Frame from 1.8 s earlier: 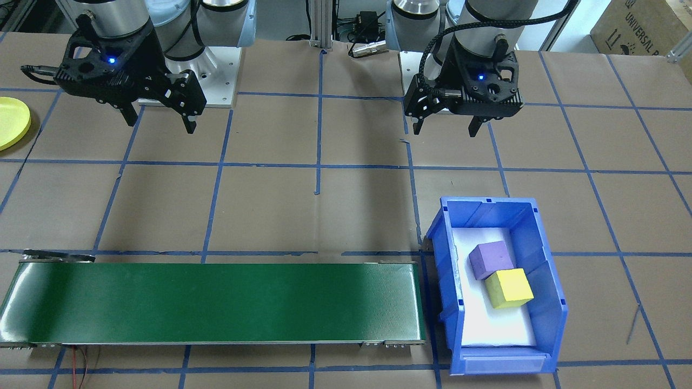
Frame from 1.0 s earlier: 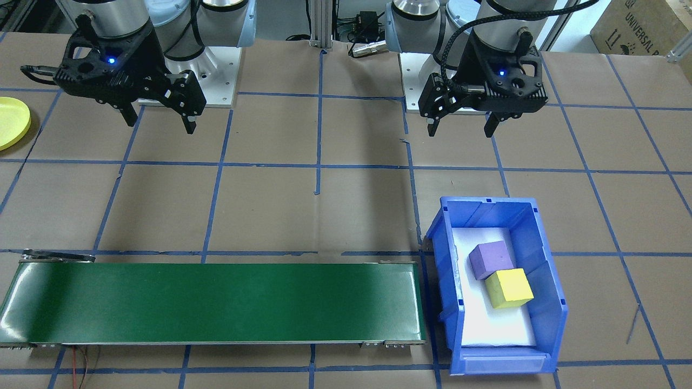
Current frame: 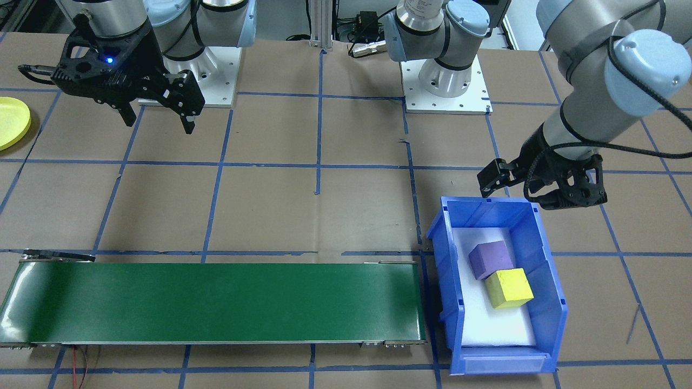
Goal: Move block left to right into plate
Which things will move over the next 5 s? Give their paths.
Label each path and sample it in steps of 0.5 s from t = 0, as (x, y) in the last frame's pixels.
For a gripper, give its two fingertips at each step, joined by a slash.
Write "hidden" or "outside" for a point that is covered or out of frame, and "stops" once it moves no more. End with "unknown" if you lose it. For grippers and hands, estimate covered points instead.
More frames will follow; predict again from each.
purple block: (491, 259) (491, 259) (491, 259) (491, 259) (491, 257) (488, 239) (485, 221) (463, 219) (403, 250) (387, 260) (373, 269)
right gripper: (483, 194)/(541, 205) (476, 219)/(529, 234) (474, 232)/(523, 249) (471, 244)/(517, 263) (469, 253)/(512, 272) (468, 232)/(508, 243) (467, 212)/(503, 214) (446, 209)/(480, 205) (388, 239)/(421, 236) (398, 243)/(437, 242) (410, 246)/(457, 247)

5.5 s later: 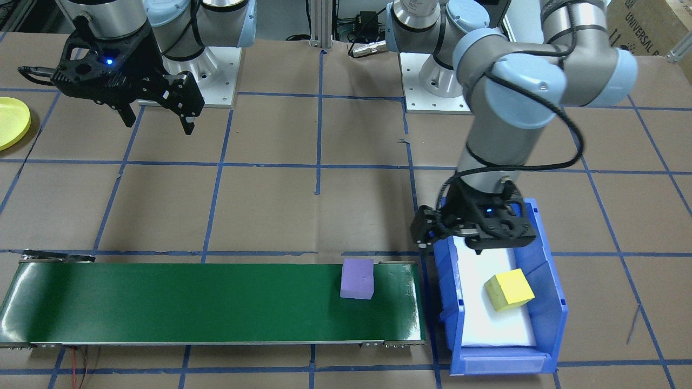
purple block: (358, 279) (342, 279) (327, 279) (310, 279) (290, 279) (272, 279) (254, 280) (237, 280) (220, 280) (204, 280) (186, 280)
left gripper: (131, 124)/(189, 134) (127, 125)/(185, 134) (122, 125)/(181, 135) (104, 125)/(163, 136) (45, 123)/(104, 137) outside outside outside outside (21, 271)/(2, 281) (30, 269)/(9, 280)
right gripper: (423, 250)/(478, 253) (445, 259)/(498, 266) (467, 268)/(518, 279) (485, 276)/(533, 291) (487, 281)/(531, 299) (488, 285)/(531, 302) stops

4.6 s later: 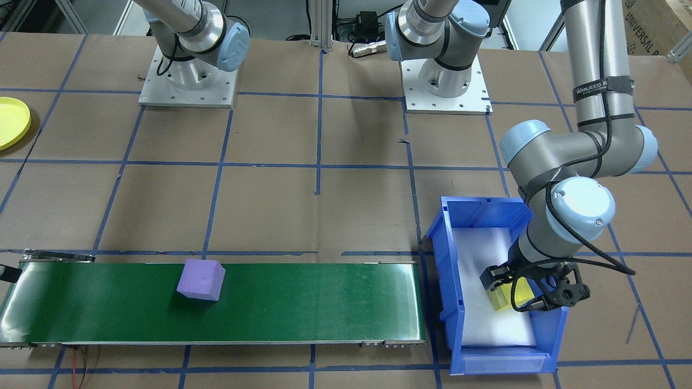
purple block: (201, 280) (183, 280) (166, 280) (148, 280) (130, 279) (113, 279) (96, 279) (81, 279) (68, 279) (58, 279) (50, 278)
yellow block: (509, 291) (510, 291) (510, 291) (510, 291) (490, 281) (469, 271) (439, 273) (417, 282) (402, 292) (387, 295) (372, 295)
left gripper: (21, 271)/(2, 281) (32, 269)/(10, 280) (43, 267)/(18, 280) (55, 265)/(26, 279) (54, 266)/(24, 277) (53, 267)/(22, 275) (57, 267)/(24, 273) (58, 267)/(27, 273) (58, 267)/(28, 273) (58, 267)/(25, 273) (57, 267)/(21, 273)
right gripper: (489, 289)/(532, 305) (490, 289)/(532, 306) (492, 289)/(532, 307) (493, 290)/(532, 308) (473, 277)/(509, 286) (452, 263)/(484, 263) (424, 264)/(454, 262) (404, 273)/(432, 272) (389, 283)/(416, 284) (390, 253)/(424, 254) (399, 205)/(444, 205)

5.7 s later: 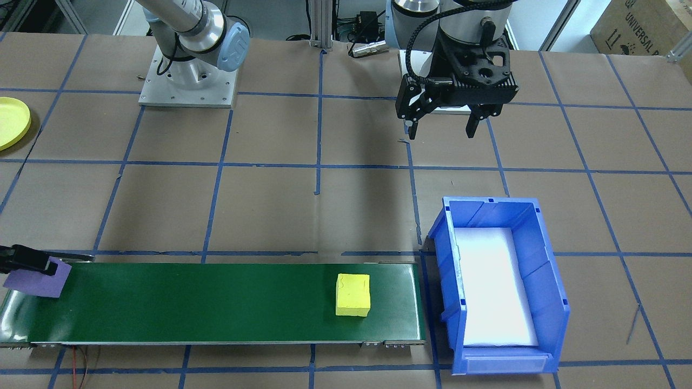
purple block: (38, 278) (4, 246) hidden hidden hidden hidden hidden hidden hidden hidden hidden
yellow block: (353, 295) (333, 295) (318, 295) (304, 295) (287, 295) (266, 295) (247, 295) (228, 295) (211, 295) (195, 295) (178, 295)

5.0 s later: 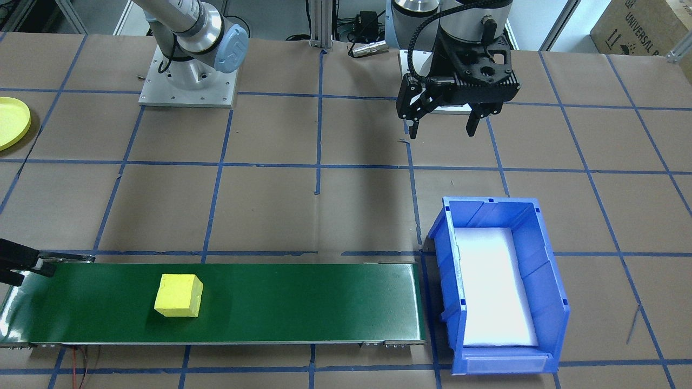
yellow block: (178, 295) (159, 295) (140, 295) (122, 295) (105, 294) (87, 294) (70, 294) (53, 294) (39, 288) (29, 276) (18, 265)
left gripper: (55, 270)/(23, 281) (58, 270)/(27, 281) (61, 269)/(31, 282) (62, 270)/(31, 283) (60, 272)/(28, 284) (57, 274)/(25, 286) (57, 276)/(23, 286) (57, 276)/(21, 286) (51, 270)/(16, 279) (38, 258)/(10, 268) (25, 246)/(3, 257)

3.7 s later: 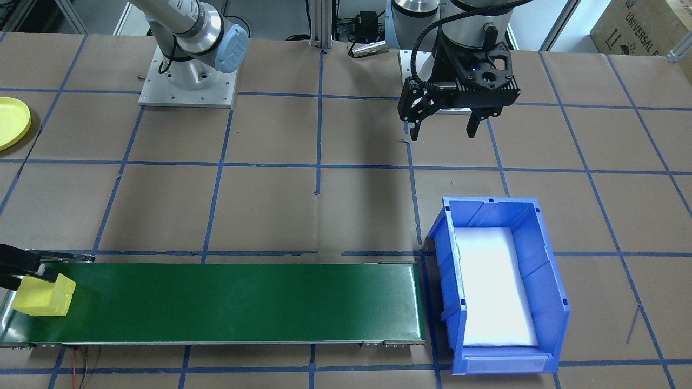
yellow block: (44, 294) (34, 282) (24, 271) (13, 259) hidden hidden hidden hidden hidden (0, 117) (0, 117)
left gripper: (57, 276)/(19, 285) (45, 264)/(13, 274) (32, 252)/(7, 263) (19, 240)/(0, 251) outside outside outside outside outside outside outside

